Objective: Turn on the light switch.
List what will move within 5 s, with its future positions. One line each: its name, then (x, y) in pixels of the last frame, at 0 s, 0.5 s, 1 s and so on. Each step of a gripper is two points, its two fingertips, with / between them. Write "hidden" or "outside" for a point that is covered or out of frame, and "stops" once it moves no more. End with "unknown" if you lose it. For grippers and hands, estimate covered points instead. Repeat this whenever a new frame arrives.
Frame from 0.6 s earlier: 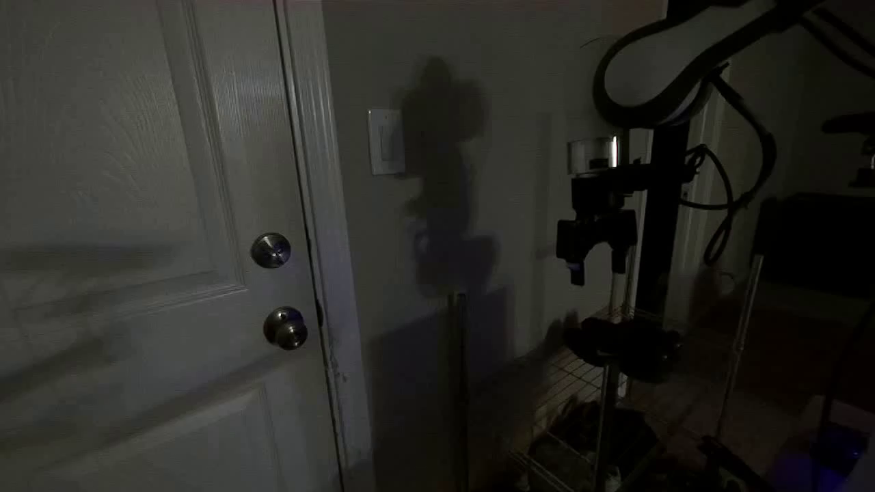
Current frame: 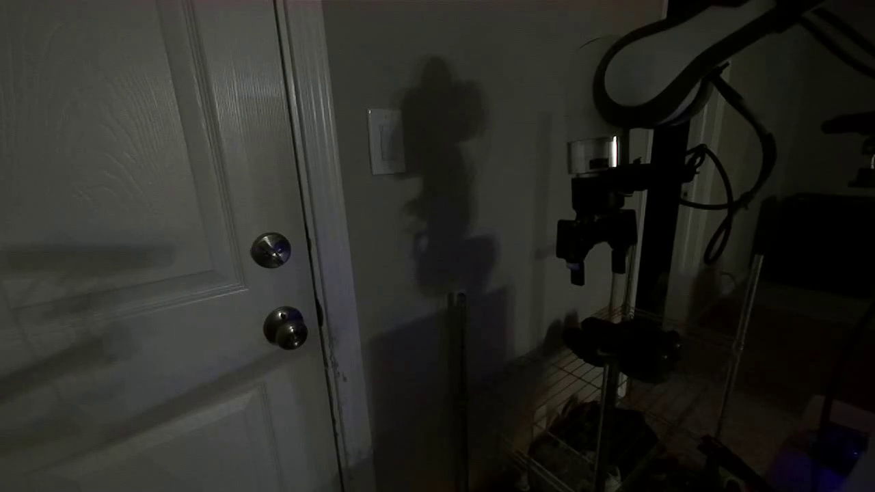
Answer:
gripper: (618, 273)/(580, 284) (592, 233)/(557, 246) (543, 172)/(509, 184) (534, 157)/(500, 166) (532, 159)/(498, 168) (490, 151)/(466, 160) (454, 149)/(447, 152) (424, 139)/(423, 139) (404, 133)/(404, 134) (393, 130)/(393, 130) (392, 132)/(391, 132)

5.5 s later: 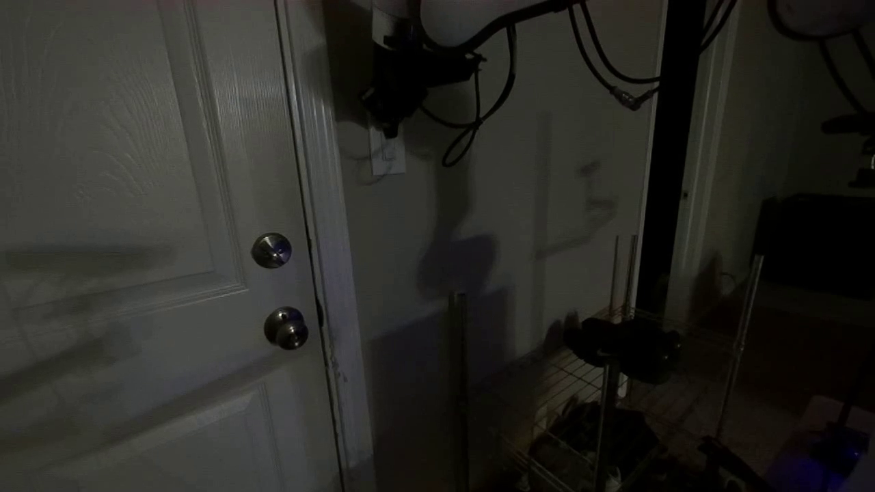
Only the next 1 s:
gripper: (392, 133)/(392, 133) (396, 143)/(396, 143) (410, 160)/(409, 160)

